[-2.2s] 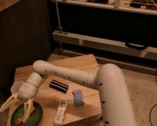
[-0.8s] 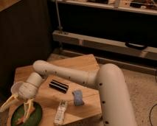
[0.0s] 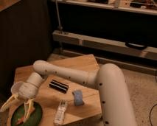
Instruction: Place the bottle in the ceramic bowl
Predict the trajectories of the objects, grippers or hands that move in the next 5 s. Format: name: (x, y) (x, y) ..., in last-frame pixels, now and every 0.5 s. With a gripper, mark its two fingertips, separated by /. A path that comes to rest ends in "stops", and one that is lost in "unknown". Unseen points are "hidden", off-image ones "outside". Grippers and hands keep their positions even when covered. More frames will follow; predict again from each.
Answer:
clear plastic bottle with white label: (60, 115) (60, 115) (60, 115) (60, 115) (60, 115) (60, 115) (60, 115) (60, 115) (60, 114) (60, 112) (59, 111)
robot's right gripper: (24, 124)/(2, 114) (45, 109)/(28, 100) (61, 103)/(46, 95) (63, 104)/(49, 95) (62, 103)/(47, 95) (64, 103)/(49, 96) (66, 107)/(50, 100) (65, 110)/(49, 105) (66, 113)/(50, 109) (62, 114)/(53, 111) (60, 109)/(59, 108)

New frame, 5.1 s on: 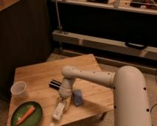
robot's right gripper: (60, 110)/(59, 109) (60, 109)/(59, 109) (60, 109)/(59, 109) (60, 109)/(59, 109) (60, 110)/(59, 109) (65, 112)/(54, 107) (68, 112)/(52, 105) (67, 113)/(52, 105) (66, 113)/(51, 106) (64, 112)/(55, 107) (59, 108)/(58, 108)

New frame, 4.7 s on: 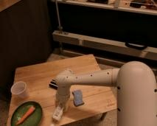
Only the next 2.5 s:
clear plastic bottle with white label: (59, 111) (55, 108) (45, 107) (34, 106) (31, 109) (27, 113)
robot's right gripper: (62, 111)/(56, 108) (57, 105)/(56, 105) (48, 102)/(47, 102) (35, 103)/(34, 103) (38, 109)/(29, 105) (37, 114)/(19, 108)

